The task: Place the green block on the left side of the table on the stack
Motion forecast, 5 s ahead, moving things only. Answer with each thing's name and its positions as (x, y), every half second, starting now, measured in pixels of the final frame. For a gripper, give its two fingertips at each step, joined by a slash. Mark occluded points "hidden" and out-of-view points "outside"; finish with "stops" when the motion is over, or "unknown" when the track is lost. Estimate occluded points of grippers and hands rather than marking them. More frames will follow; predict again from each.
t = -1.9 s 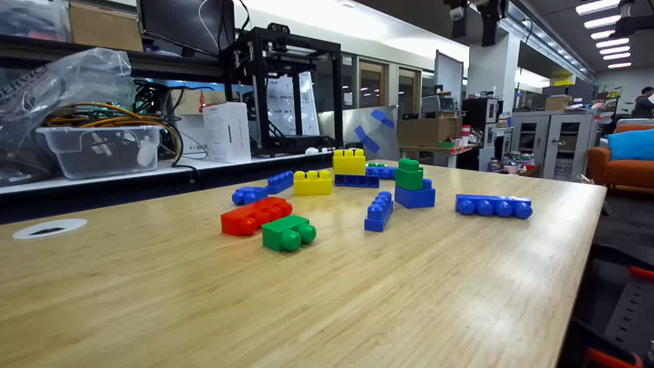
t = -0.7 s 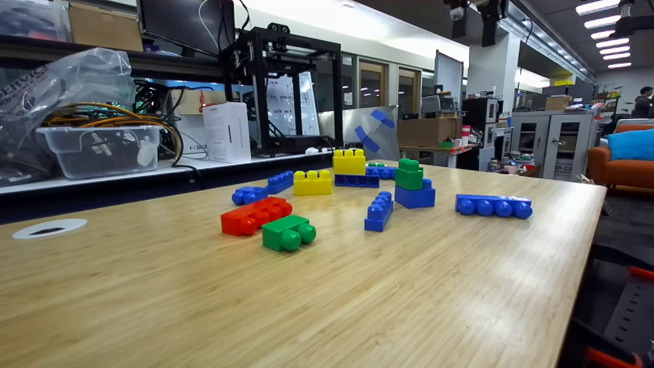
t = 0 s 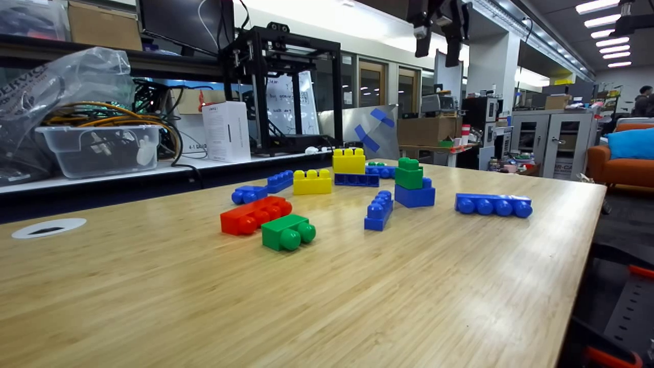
black robot gripper: (421, 57)/(451, 66) (388, 76)/(419, 83) (355, 95)/(387, 99) (321, 123)/(358, 123) (302, 151)/(341, 148) (293, 167)/(335, 161) (291, 170)/(334, 164) (285, 181)/(328, 173) (271, 202)/(319, 191) (262, 221)/(315, 206) (269, 228)/(319, 211)

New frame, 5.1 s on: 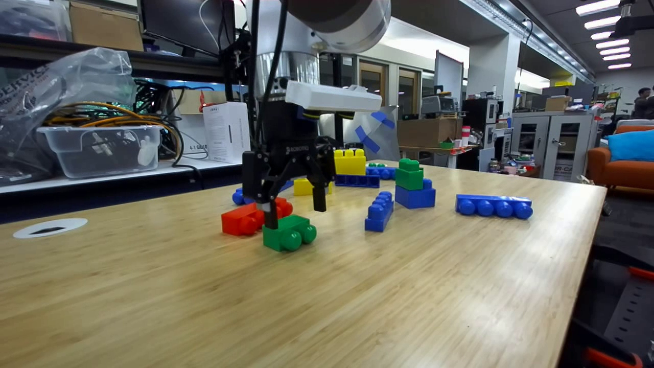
green two-stud block: (289, 233) (289, 233) (287, 234) (284, 234) (297, 216) (322, 181) (348, 147) (374, 133) (399, 127) (423, 124) (435, 130)
black robot gripper: (272, 229)/(320, 212) (270, 233)/(318, 215) (268, 240)/(312, 223) (271, 243)/(308, 227) (286, 221)/(321, 210) (312, 182)/(346, 179) (337, 143)/(372, 147) (362, 123)/(396, 136) (388, 113)/(419, 134) (413, 109)/(440, 136) (423, 114)/(449, 140)

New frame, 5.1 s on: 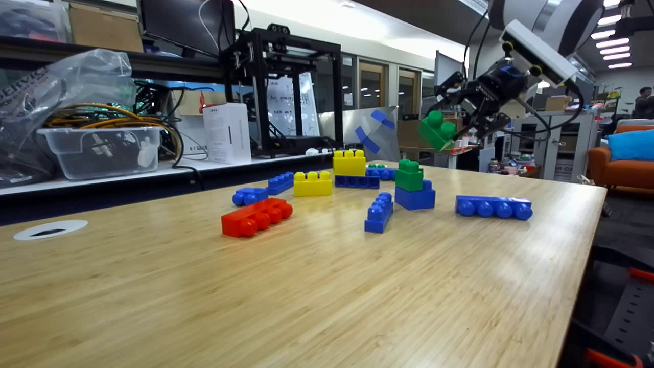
green two-stud block: (436, 131) (437, 139) (436, 143) (435, 143) (433, 138) (428, 125) (425, 125) (426, 135) (434, 138) stops
black robot gripper: (424, 114)/(450, 141) (426, 122)/(447, 151) (426, 126)/(445, 153) (425, 126)/(445, 153) (422, 122)/(442, 147) (416, 113)/(437, 131) (414, 117)/(435, 127) (418, 128)/(439, 134) (427, 132)/(446, 135) stops

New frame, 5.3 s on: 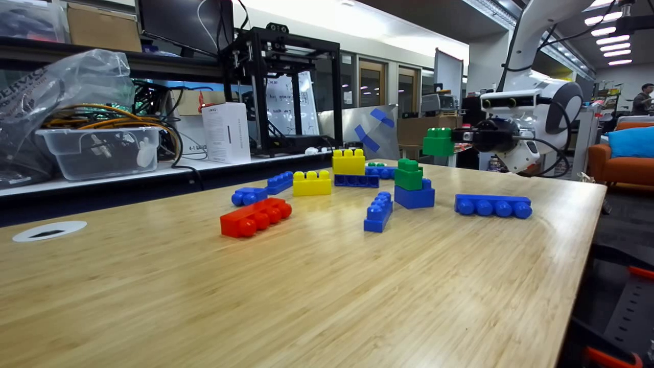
green two-stud block: (438, 142) (440, 159) (438, 170) (433, 161) (427, 156) (422, 161) (422, 167) (417, 170) (413, 173) stops
black robot gripper: (430, 136)/(452, 136) (433, 150)/(453, 153) (429, 158)/(451, 165) (424, 151)/(446, 156) (420, 146)/(441, 152) (416, 151)/(436, 156) (416, 156)/(436, 162) (412, 156)/(434, 165) (408, 156)/(432, 168) (409, 151)/(436, 167) (415, 132)/(450, 154)

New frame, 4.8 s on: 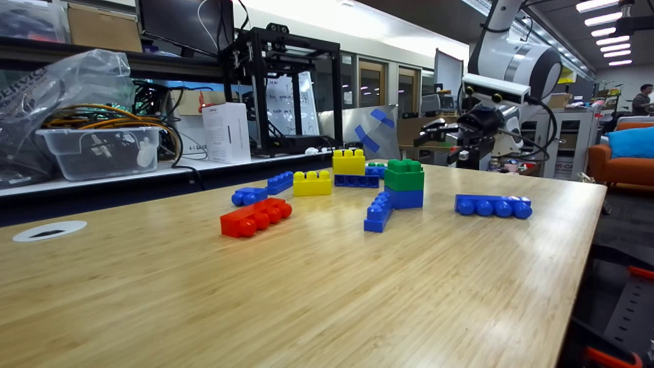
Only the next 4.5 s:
black robot gripper: (414, 142)/(448, 162) (417, 118)/(454, 143) (423, 114)/(465, 138) (422, 115)/(464, 137) (424, 122)/(465, 140) (429, 131)/(467, 144) (434, 139)/(469, 149) (430, 128)/(464, 137) (427, 117)/(459, 125) (423, 106)/(454, 113)

